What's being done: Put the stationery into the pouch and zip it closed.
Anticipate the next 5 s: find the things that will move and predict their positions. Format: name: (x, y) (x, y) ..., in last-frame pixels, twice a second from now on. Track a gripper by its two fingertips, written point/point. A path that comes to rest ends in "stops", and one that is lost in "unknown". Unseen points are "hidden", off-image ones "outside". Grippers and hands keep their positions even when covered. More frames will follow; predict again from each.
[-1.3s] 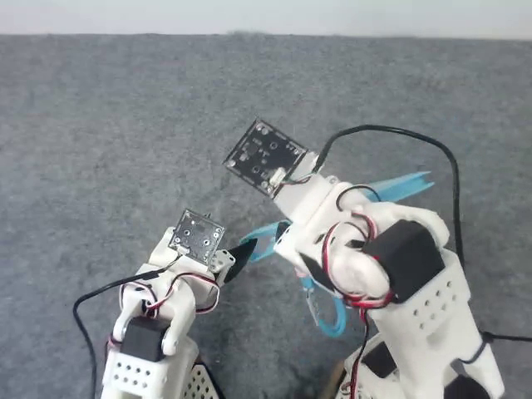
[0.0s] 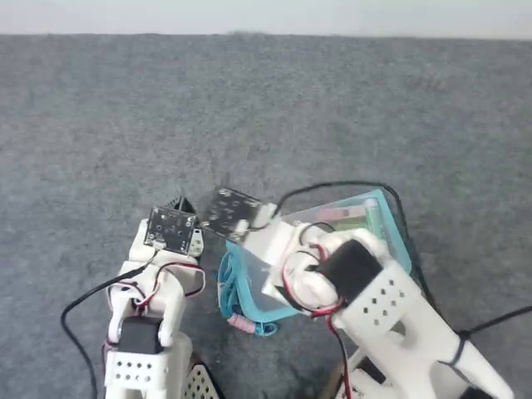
blue-trimmed mesh zipper pouch: (316, 251) (321, 229) (327, 207) (332, 187) (337, 176) (337, 176) (337, 176) (337, 176) (337, 176) (337, 175) (339, 168)
left gripper: (180, 195)/(184, 195) (175, 194)/(178, 194) (169, 193)/(172, 193) (165, 192)/(168, 192) stops
right gripper: (264, 270)/(288, 243) (292, 236)/(310, 215) (320, 202)/(332, 188) (338, 171)/(346, 163) (318, 151)/(331, 145) (254, 202)/(273, 185) (259, 264)/(283, 248) (253, 266)/(283, 258) (251, 264)/(279, 257) (271, 258)/(283, 250) (296, 228)/(306, 222)

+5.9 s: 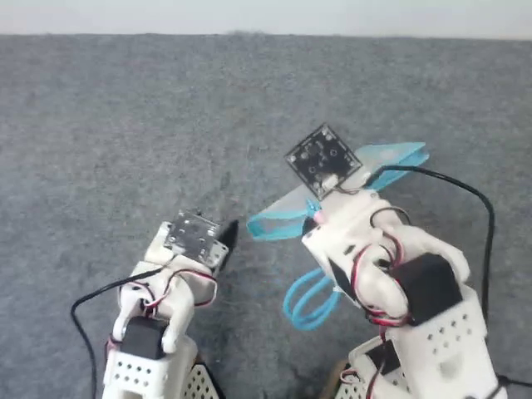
blue-trimmed mesh zipper pouch: (341, 190) (341, 188) (347, 205) (353, 223) (357, 235) (354, 228) (350, 215) (350, 217) (352, 222) (348, 231) (350, 244)
left gripper: (198, 211)/(237, 219) (221, 214)/(258, 233) (223, 215)/(259, 235) (225, 215)/(261, 236) (227, 216)/(262, 238) (227, 216)/(262, 238) (216, 215)/(253, 234) (209, 208)/(246, 227) (212, 208)/(249, 227) (216, 208)/(252, 228) (218, 207)/(254, 231)
right gripper: (308, 218)/(318, 212) (308, 219)/(318, 214) (304, 232)/(314, 227) (300, 244)/(309, 240) (297, 250)/(305, 245) (299, 226)/(307, 221) (313, 206)/(322, 201) (311, 208)/(320, 203) (292, 223)/(301, 218) (279, 238)/(288, 233) (273, 248)/(283, 243)

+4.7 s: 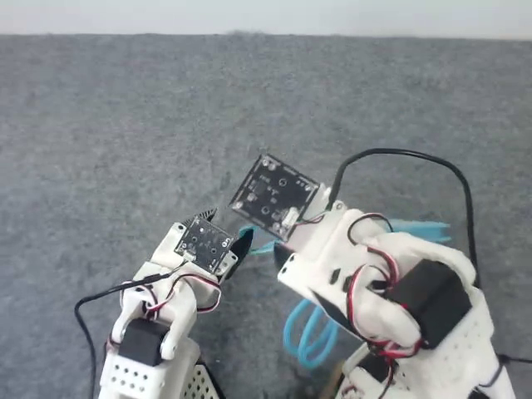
blue-trimmed mesh zipper pouch: (345, 235) (353, 249) (371, 278) (374, 288) (365, 287) (382, 305) (406, 327) (375, 279) (369, 254) (377, 211) (384, 219)
left gripper: (217, 208)/(253, 229) (219, 207)/(254, 232) (232, 219)/(265, 255) (235, 222)/(268, 264) (234, 225)/(275, 277) (242, 219)/(283, 276) (264, 226)/(299, 284) (233, 205)/(285, 254) (221, 197)/(276, 242) (230, 206)/(278, 250) (230, 212)/(273, 251)
right gripper: (276, 244)/(285, 239) (272, 251)/(281, 246) (268, 265)/(277, 259) (268, 271)/(277, 265) (262, 270)/(271, 263) (274, 283)/(283, 276) (292, 307)/(301, 300) (281, 256)/(290, 249) (268, 215)/(277, 209) (240, 216)/(248, 211) (235, 226)/(243, 220)

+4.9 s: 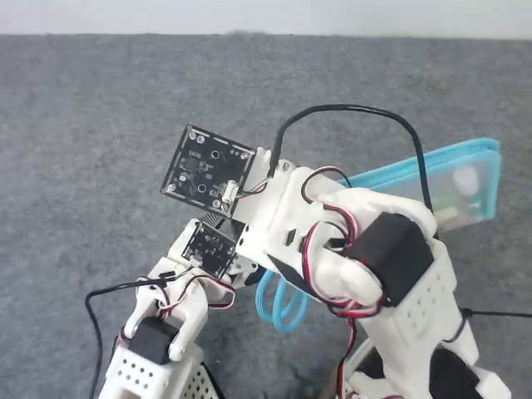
blue-trimmed mesh zipper pouch: (382, 205) (389, 276) (384, 237) (329, 203) (308, 190) (312, 191) (312, 200) (310, 197) (309, 197) (308, 190) (309, 183)
left gripper: (232, 210)/(278, 253) (223, 218)/(254, 243) (231, 229)/(239, 234) (216, 203)/(223, 207) (209, 196)/(216, 199) (216, 197)/(223, 200) (216, 197)/(224, 203) (215, 197)/(223, 202) (214, 197)/(221, 202) (195, 199)/(224, 207) (189, 201)/(224, 208)
right gripper: (233, 219)/(241, 214) (243, 254)/(251, 247) (244, 261)/(252, 254) (288, 247)/(296, 241) (303, 250)/(314, 241) (290, 268)/(320, 237) (292, 274)/(332, 212) (281, 254)/(314, 196) (276, 236)/(299, 195) (284, 215)/(295, 199) (290, 200)/(298, 192)

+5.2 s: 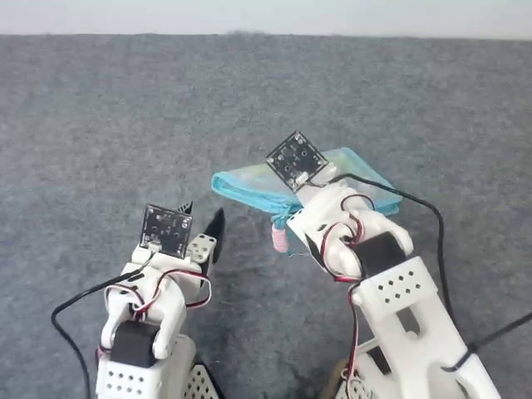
blue-trimmed mesh zipper pouch: (309, 183) (306, 181) (303, 178) (305, 174) (308, 180) (312, 186) (320, 193) (328, 200) (321, 209) (318, 212) (316, 216)
left gripper: (193, 201)/(222, 207) (214, 206)/(256, 224) (220, 208)/(264, 232) (224, 211)/(266, 236) (221, 212)/(247, 226) (217, 212)/(230, 218) (213, 207)/(224, 215) (209, 202)/(218, 211) stops
right gripper: (292, 198)/(299, 190) (284, 193)/(291, 185) (281, 187)/(288, 179) (282, 186)/(291, 178) (282, 198)/(290, 190) (282, 209)/(291, 200) (285, 212)/(294, 204) (288, 216)/(297, 208) (265, 230)/(274, 221) (253, 232)/(264, 221) (241, 233)/(254, 220)

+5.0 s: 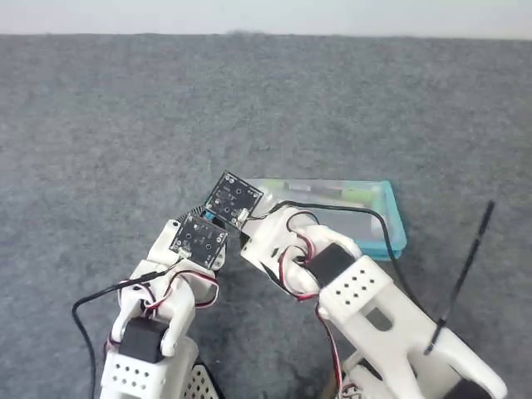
blue-trimmed mesh zipper pouch: (316, 216) (306, 208) (309, 212) (305, 199) (310, 189) (314, 181) (316, 208) (313, 210) (313, 210) (313, 203) (311, 190)
left gripper: (209, 204)/(219, 211) (202, 202)/(212, 208) (208, 205)/(218, 213) (202, 204)/(213, 211) (207, 206)/(217, 214) (207, 206)/(217, 214) (207, 206)/(217, 214) (207, 206)/(217, 214) (208, 207)/(217, 214) (209, 199)/(218, 205) (210, 182)/(219, 187)
right gripper: (241, 233)/(254, 220) (272, 260)/(295, 234) (258, 269)/(288, 230) (246, 249)/(266, 199) (252, 235)/(276, 185) (263, 218)/(287, 167) (258, 221)/(273, 164) (255, 243)/(269, 187) (273, 230)/(295, 185) (285, 226)/(317, 182) (285, 233)/(329, 178)

